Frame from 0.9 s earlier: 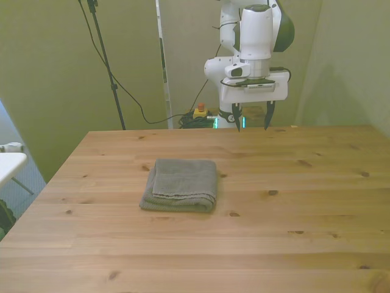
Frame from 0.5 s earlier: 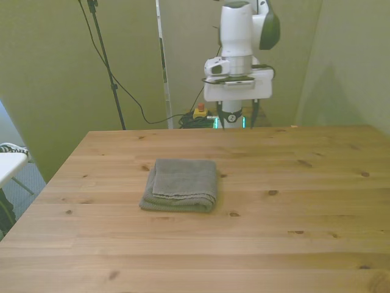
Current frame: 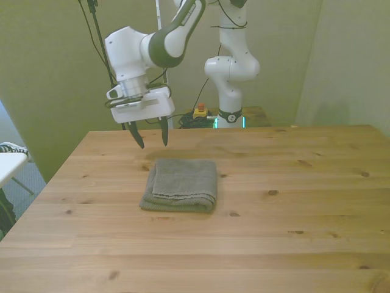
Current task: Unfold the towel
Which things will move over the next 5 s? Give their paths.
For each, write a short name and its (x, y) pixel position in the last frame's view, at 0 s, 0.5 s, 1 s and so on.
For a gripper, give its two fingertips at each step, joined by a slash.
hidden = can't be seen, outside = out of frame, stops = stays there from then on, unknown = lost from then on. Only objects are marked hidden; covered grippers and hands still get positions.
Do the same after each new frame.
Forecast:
gray towel: (180, 186) (180, 186) (181, 185) (182, 185) (182, 185) (182, 185) (182, 185) (184, 185) (187, 186) (190, 186) (201, 186)
gripper: (146, 143)/(167, 141) (142, 162)/(164, 155) (158, 170)/(179, 161) (157, 156)/(178, 145) (159, 160)/(179, 149) (158, 166)/(178, 155) (161, 165)/(176, 157) (163, 162)/(170, 158) (165, 159)/(165, 159) (202, 156)/(202, 156) (251, 155)/(251, 155)

